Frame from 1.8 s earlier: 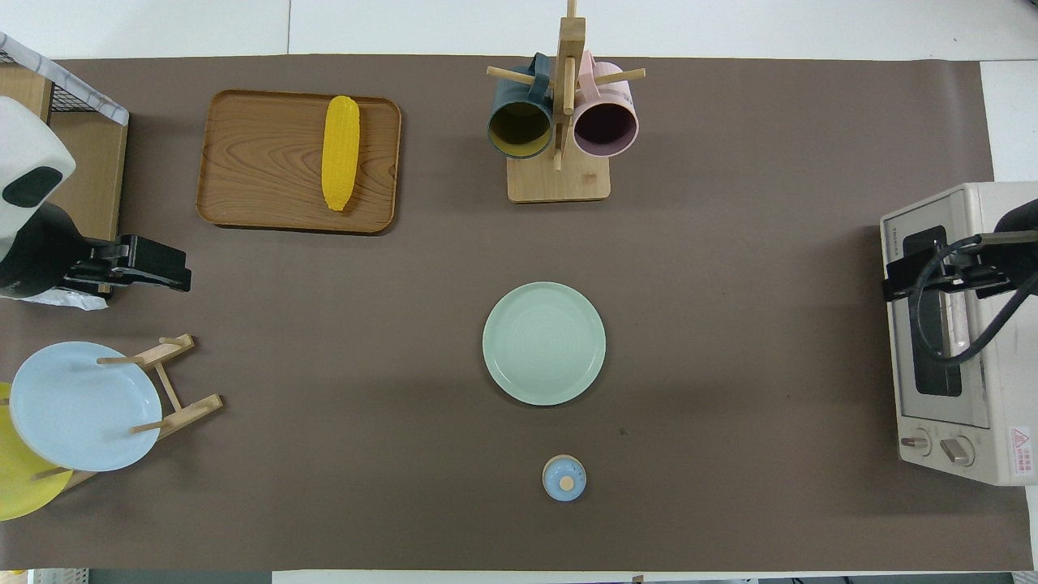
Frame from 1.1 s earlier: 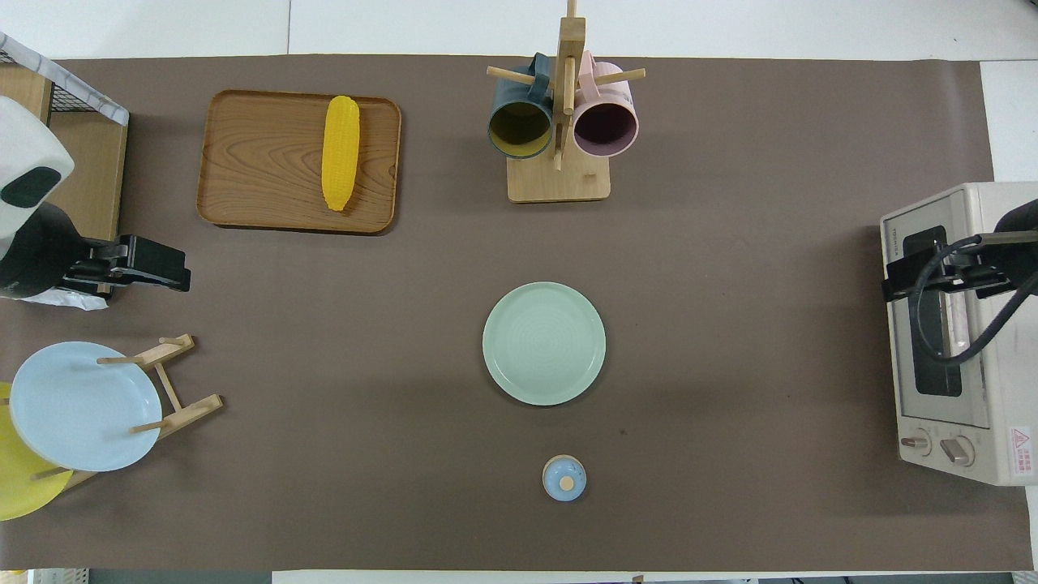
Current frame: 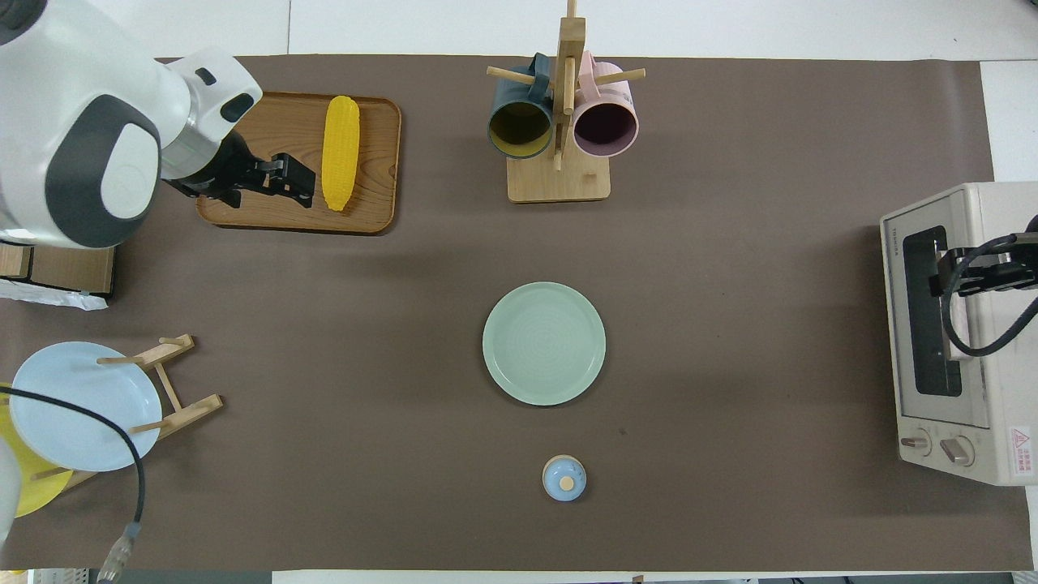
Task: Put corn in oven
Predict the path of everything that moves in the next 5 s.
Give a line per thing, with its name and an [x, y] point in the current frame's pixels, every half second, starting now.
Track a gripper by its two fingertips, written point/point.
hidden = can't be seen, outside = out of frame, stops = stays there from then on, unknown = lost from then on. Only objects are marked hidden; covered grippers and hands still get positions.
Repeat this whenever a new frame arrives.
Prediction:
yellow corn cob: [341, 152] [341, 152] [341, 152] [341, 152] [341, 152] [339, 152] [334, 151] [318, 149] [330, 183] [394, 263] [520, 353]
toaster oven door with glass window: [936, 308] [936, 308] [936, 308] [936, 308] [933, 308] [926, 309] [910, 311] [883, 313] [857, 315] [845, 316] [842, 318]
robot's left gripper: [305, 195]/[239, 197] [355, 162]/[296, 163] [354, 145]/[298, 147] [359, 140]/[305, 142] [361, 134]/[307, 135] [356, 135]/[309, 135] [348, 133]/[317, 133] [339, 130]/[306, 131] [330, 156]/[293, 159] [450, 255]/[412, 258] [540, 323]/[503, 324]
robot's right gripper: [962, 286]/[936, 286] [952, 298]/[951, 299] [964, 305]/[963, 305] [961, 311]/[961, 311] [959, 312]/[958, 312] [945, 312]/[944, 312] [906, 312]/[906, 312] [854, 311]/[853, 311] [801, 304]/[801, 304] [778, 306]/[778, 306] [764, 292]/[763, 292]

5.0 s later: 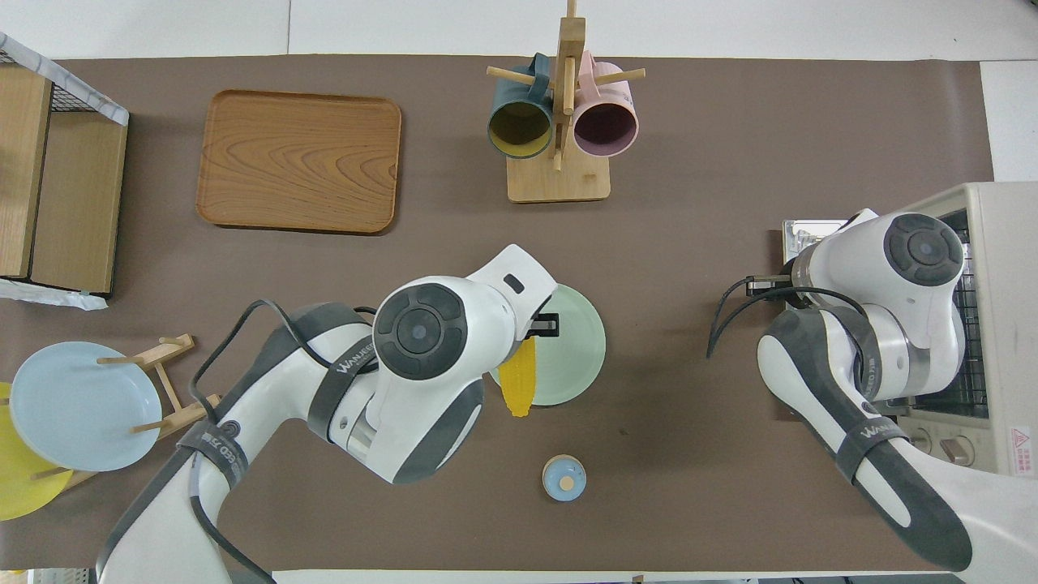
yellow corn cob: [517, 352] [550, 363] [548, 354] [544, 345] [540, 343] [539, 344] [539, 344] [539, 344] [539, 344] [539, 344] [550, 346]
robot's left gripper: [533, 319]/[496, 320] [570, 337]/[536, 336] [569, 331]/[536, 330] [559, 309]/[525, 308] [565, 309]/[507, 308] [456, 255]/[389, 264] [286, 213]/[211, 228] [235, 224]/[154, 237] [195, 273]/[108, 281] [189, 270]/[103, 273] [196, 266]/[109, 267]
robot's right gripper: [767, 294]/[767, 294] [766, 272]/[763, 272] [838, 272]/[776, 270] [825, 280]/[754, 281] [810, 279]/[740, 283] [776, 284]/[703, 288] [602, 320]/[523, 319] [505, 321]/[441, 324] [481, 336]/[453, 339] [491, 349]/[472, 351] [502, 359]/[484, 361]

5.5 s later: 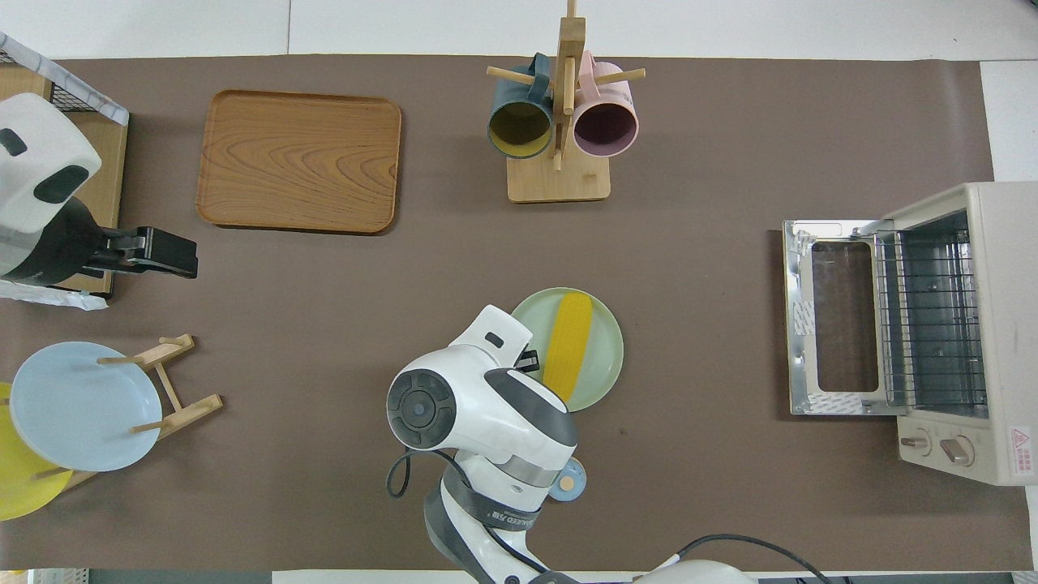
yellow corn cob: [566, 349] [625, 323] [684, 297] [756, 298] [840, 302] hidden hidden hidden hidden hidden hidden
pale green plate: [563, 349] [623, 324] [682, 300] [757, 305] hidden hidden hidden hidden hidden hidden hidden
robot's right gripper: [504, 359]/[502, 359] [534, 344]/[532, 344] [615, 306]/[613, 306] [679, 311]/[677, 311] [767, 308]/[765, 308] [820, 306]/[818, 306] [857, 309]/[855, 309] [872, 313]/[870, 313] [876, 316]/[869, 317] [875, 315]/[861, 316] [870, 308]/[856, 309]

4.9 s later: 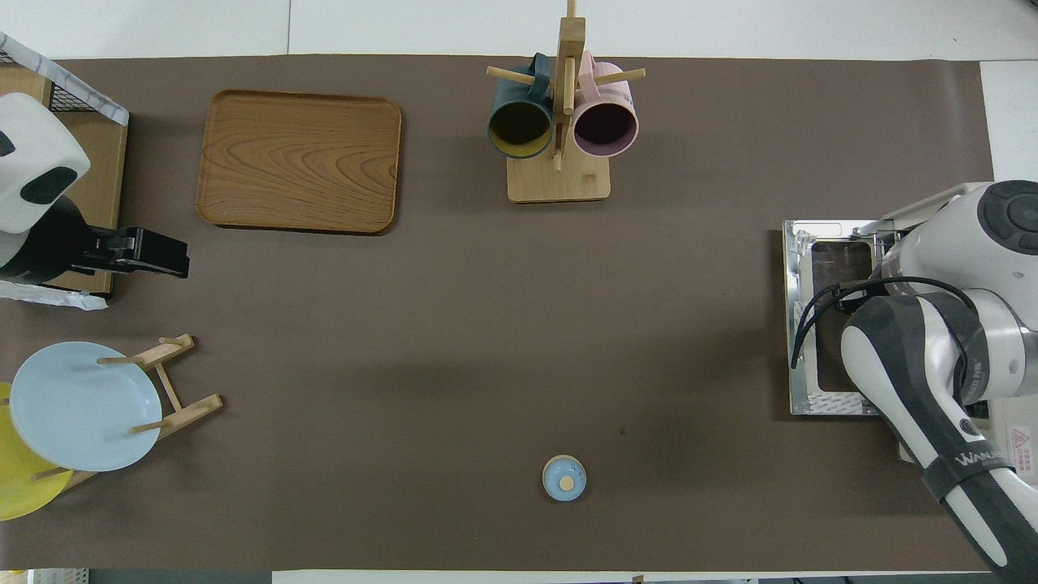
toaster oven door with glass window: [842, 318] [842, 318] [842, 318] [842, 318] [842, 318] [842, 318] [845, 316] [859, 315] [887, 313] [914, 310] [935, 308]
robot's right gripper: [870, 309]/[856, 310] [848, 302]/[837, 303] [750, 318]/[750, 318] [750, 356]/[750, 356] [775, 366]/[774, 366] [780, 372]/[779, 372] [785, 371]/[784, 371] [810, 354]/[809, 354] [857, 337]/[857, 337] [921, 334]/[920, 334] [967, 330]/[966, 330]

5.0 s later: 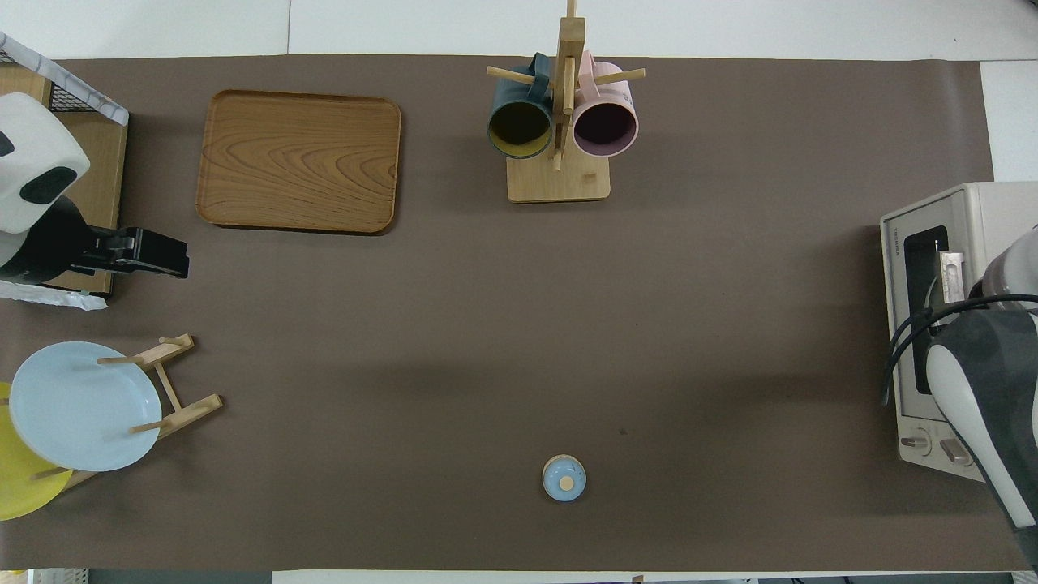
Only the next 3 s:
robot's right gripper: [967, 330]/[966, 330] [950, 303]/[950, 304] [895, 272]/[894, 272] [882, 269]/[854, 275] [921, 263]/[836, 281] [953, 283]/[863, 299] [961, 280]/[871, 294]

